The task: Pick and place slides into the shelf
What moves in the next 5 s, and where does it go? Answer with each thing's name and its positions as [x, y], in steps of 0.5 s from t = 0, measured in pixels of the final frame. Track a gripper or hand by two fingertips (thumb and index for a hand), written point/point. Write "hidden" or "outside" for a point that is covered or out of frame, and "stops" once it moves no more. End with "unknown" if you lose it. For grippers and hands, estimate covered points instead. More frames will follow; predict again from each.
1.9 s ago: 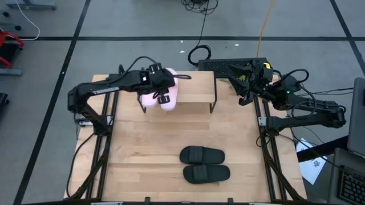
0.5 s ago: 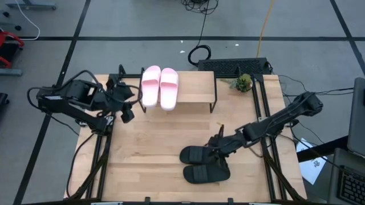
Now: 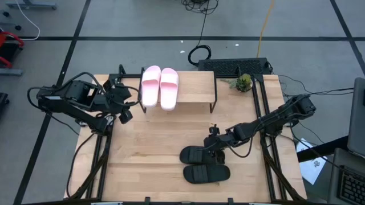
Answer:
black slide sandal: [202, 155] [202, 155] [202, 155] [201, 155] [200, 155] [198, 155] [195, 154] [193, 154] [192, 155] [189, 149] [192, 136]
robot's right gripper: [207, 154]/[206, 146] [204, 149]/[203, 141] [204, 148]/[203, 140] [203, 151]/[202, 143] [198, 151]/[197, 144] [195, 152]/[194, 145] [190, 149]/[190, 144] [190, 148]/[189, 145] [189, 146]/[189, 146] [189, 141]/[189, 140] [193, 126]/[193, 126]

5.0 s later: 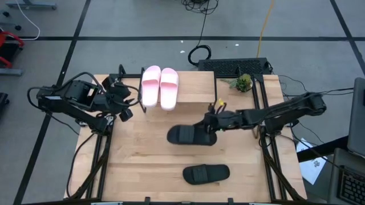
black slide sandal: [192, 136] [192, 101] [193, 84] [200, 68] [199, 63] [193, 67] [195, 68] [198, 72] [201, 75] [200, 78] [201, 78]
robot's left gripper: [131, 93]/[134, 99] [131, 92]/[135, 98] [131, 92]/[135, 98] [130, 87]/[134, 93] [129, 83]/[133, 90] stops
robot's right gripper: [193, 126]/[193, 126] [200, 89]/[200, 89] [202, 78]/[202, 78] [213, 59]/[213, 59] [207, 64]/[207, 64] [203, 65]/[203, 65] [205, 65]/[205, 65] [206, 71]/[206, 71] [210, 72]/[210, 72] [209, 77]/[209, 77] [210, 76]/[210, 76]

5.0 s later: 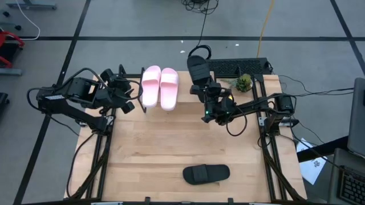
black slide sandal: [201, 78] [198, 80] [198, 81] [197, 83] [197, 84] [196, 86] stops
robot's left gripper: [130, 82]/[134, 88] [133, 82]/[137, 88] [152, 87]/[153, 94] [171, 94]/[172, 100] [172, 72]/[173, 77] [175, 61]/[175, 64] [177, 63]/[177, 66] [181, 64]/[182, 67] [181, 65]/[182, 67] [180, 64]/[181, 67] [177, 61]/[182, 66]
robot's right gripper: [210, 76]/[210, 76] [208, 79]/[208, 79] [207, 80]/[207, 80] [207, 81]/[207, 81] [206, 83]/[206, 83] [205, 85]/[205, 85] stops

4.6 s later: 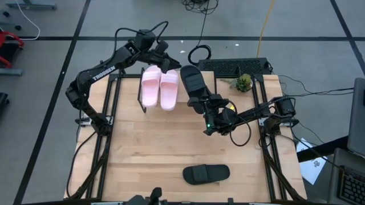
black slide sandal: [196, 88] [196, 88] [196, 88] [195, 88] [195, 87] [194, 87] [197, 85] [199, 83] [201, 82] stops
robot's left gripper: [179, 63]/[181, 66] [177, 61]/[182, 66] [181, 63]/[185, 69] [184, 68]/[187, 74] [185, 69]/[187, 73] [186, 67]/[186, 67] [183, 61]/[183, 62] [191, 63]/[191, 64] [196, 63]/[196, 63] stops
robot's right gripper: [205, 86]/[205, 86] [205, 87]/[205, 87] [205, 87]/[205, 87] [205, 87]/[205, 87] [205, 87]/[205, 87] [204, 87]/[204, 87] [202, 85]/[207, 84] [211, 80]/[219, 79] [217, 78]/[226, 76] [218, 75]/[227, 74] [219, 74]/[228, 73]

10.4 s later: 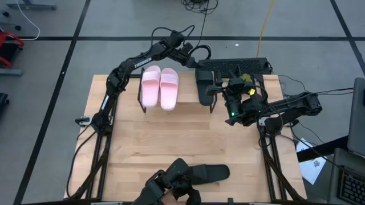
black slide sandal: [205, 174] [205, 174] [205, 174] [205, 174] [205, 174] [205, 174] [205, 174] [205, 174] [205, 174] [203, 171] [200, 168]
human hand: [185, 203]/[175, 191] [177, 198]/[165, 184] outside outside outside outside outside outside outside outside outside
robot's left gripper: [198, 65]/[201, 67] [194, 57]/[197, 58] [180, 38]/[182, 42] [154, 40]/[158, 46] [155, 51]/[159, 59] [156, 54]/[161, 62] stops
robot's right gripper: [219, 71]/[228, 70] [219, 71]/[228, 71] [215, 86]/[224, 84] [215, 139]/[218, 135] [204, 178]/[205, 177] [207, 176]/[209, 175] [203, 172]/[206, 171] [204, 172]/[207, 170] [204, 170]/[207, 169] [199, 175]/[201, 174] [199, 175]/[199, 174]

